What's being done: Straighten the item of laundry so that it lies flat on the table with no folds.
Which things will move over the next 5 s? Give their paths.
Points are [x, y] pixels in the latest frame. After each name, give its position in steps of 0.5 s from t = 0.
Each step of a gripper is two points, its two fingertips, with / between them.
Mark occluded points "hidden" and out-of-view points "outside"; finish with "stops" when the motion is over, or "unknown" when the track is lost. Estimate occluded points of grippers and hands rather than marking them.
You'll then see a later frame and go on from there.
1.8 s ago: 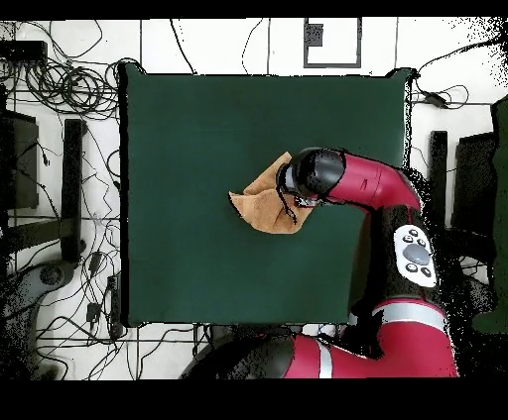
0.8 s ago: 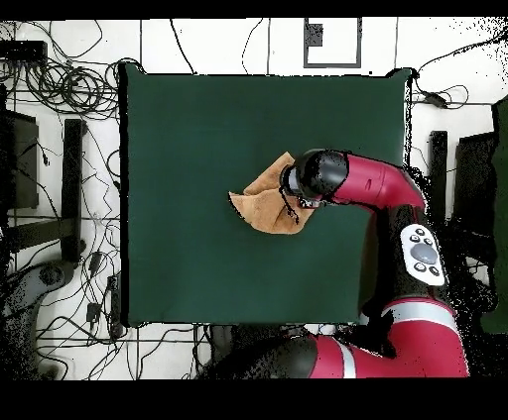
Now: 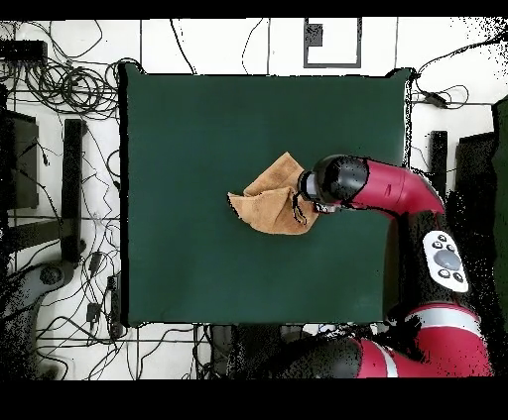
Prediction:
orange towel: [278, 198] [279, 199] [279, 199] [279, 199] [280, 199] [280, 200] [281, 200] [283, 200] [286, 202] stops
gripper: [322, 190]/[322, 205] [322, 192]/[322, 207] [319, 193]/[319, 208] [321, 193]/[321, 208] [329, 195]/[330, 210] [332, 194]/[335, 209] [333, 193]/[336, 208] [338, 189]/[341, 204] [357, 188]/[359, 204] [364, 187]/[366, 203] [361, 185]/[363, 201]

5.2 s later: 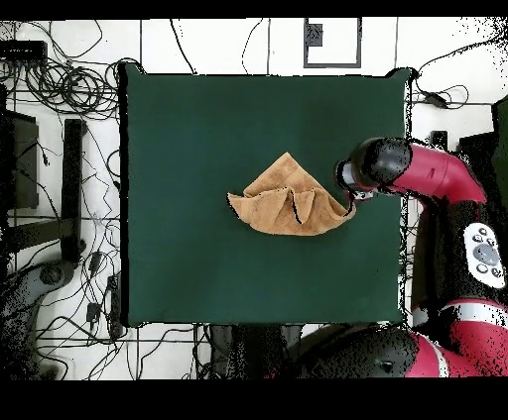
gripper: [355, 180]/[357, 195] [337, 171]/[340, 185] [330, 173]/[333, 187] [334, 169]/[337, 184] [340, 161]/[343, 177] [325, 174]/[328, 190] [318, 183]/[321, 198] [317, 184]/[320, 200] [313, 185]/[317, 200] [309, 188]/[312, 204] [304, 191]/[307, 206]

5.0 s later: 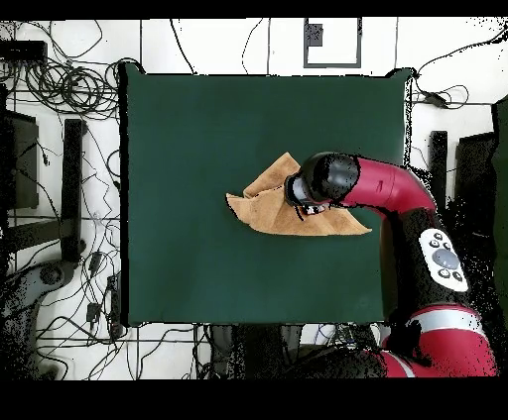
gripper: [303, 191]/[307, 206] [295, 195]/[299, 210] [294, 198]/[297, 213] [295, 200]/[297, 207] [288, 202]/[288, 202] [284, 203]/[284, 203] [289, 206]/[289, 206] [273, 195]/[273, 195] [269, 186]/[269, 186] [281, 185]/[281, 185] [286, 186]/[286, 186]

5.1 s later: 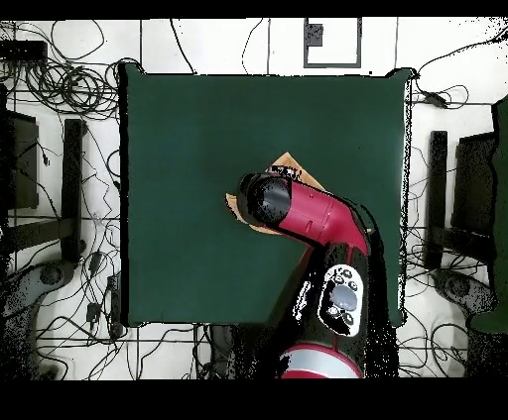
gripper: [287, 186]/[287, 186] [293, 192]/[293, 192] [296, 194]/[295, 198] [298, 189]/[293, 204] [294, 191]/[290, 206] [282, 193]/[278, 209] [287, 194]/[283, 210] [290, 200]/[286, 215] [293, 202]/[288, 216] [304, 200]/[299, 214] [312, 204]/[305, 218]

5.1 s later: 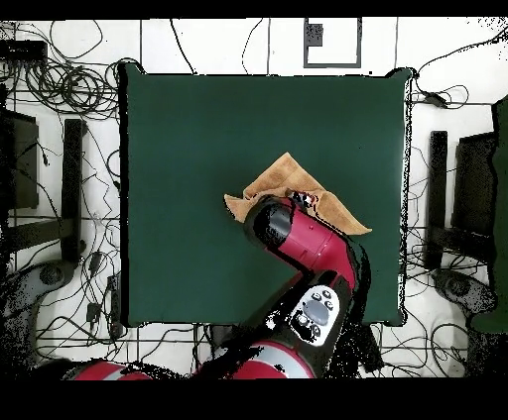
gripper: [311, 203]/[305, 217] [310, 199]/[303, 214] [314, 200]/[307, 215] [318, 201]/[311, 215] [315, 199]/[307, 213] [312, 199]/[305, 213] [305, 198]/[298, 212] [304, 198]/[296, 212] [303, 206]/[296, 220] [301, 211]/[296, 220] [298, 213]/[298, 213]

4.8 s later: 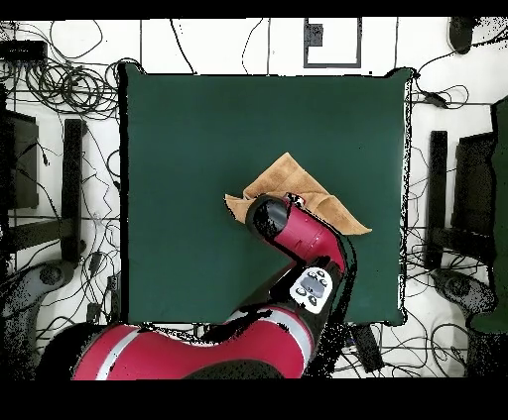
orange towel: [291, 204] [291, 204] [291, 204] [290, 204] [289, 204] [288, 204] [287, 206] [285, 208] [283, 209] stops
gripper: [298, 213]/[298, 213] [298, 213]/[298, 213] [298, 215]/[298, 215] [299, 212]/[299, 212] [300, 211]/[300, 211] [295, 218]/[295, 218] [287, 225]/[287, 225] [277, 236]/[277, 236] [275, 245]/[275, 245] [281, 255]/[281, 255] [282, 260]/[282, 260]

